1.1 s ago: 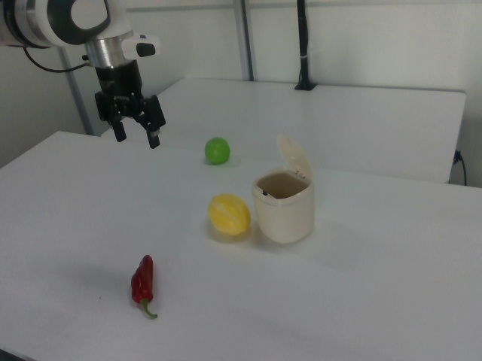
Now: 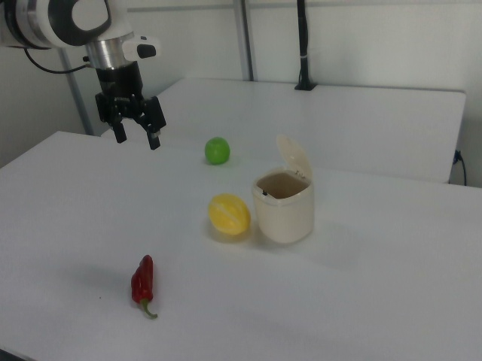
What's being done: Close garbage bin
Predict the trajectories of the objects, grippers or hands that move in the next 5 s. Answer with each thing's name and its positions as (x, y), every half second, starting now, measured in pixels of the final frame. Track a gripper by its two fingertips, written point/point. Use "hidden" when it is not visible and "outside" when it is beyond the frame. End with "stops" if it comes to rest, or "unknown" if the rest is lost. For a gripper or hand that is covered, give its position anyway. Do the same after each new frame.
cream garbage bin lid: (294, 156) (294, 156) (294, 156) (294, 156) (294, 156) (294, 156) (294, 156) (294, 156) (293, 158) (290, 163) (288, 171)
gripper: (156, 149)/(126, 143) (152, 153)/(132, 150) (143, 153)/(143, 153) (165, 144)/(165, 144) (234, 129)/(234, 129) (285, 119)/(285, 119) (311, 125)/(311, 125) (309, 127)/(308, 127) (298, 137)/(298, 137) (288, 150)/(288, 150) (276, 163)/(275, 163)

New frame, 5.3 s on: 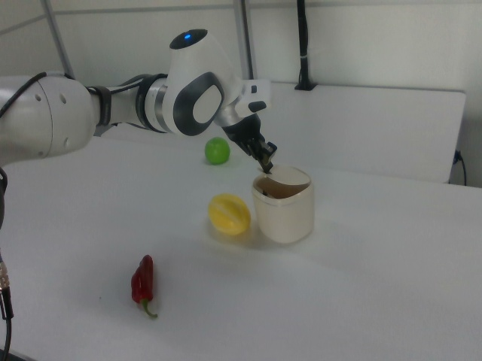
gripper: (270, 168)/(270, 168) (270, 172)/(270, 172) (271, 181)/(271, 181) (271, 186)/(271, 186) (271, 187)/(271, 186) (271, 187)/(271, 186) (271, 186)/(271, 186) (271, 187)/(271, 186) (270, 174)/(269, 174) (225, 149)/(225, 149) (180, 154)/(180, 154)

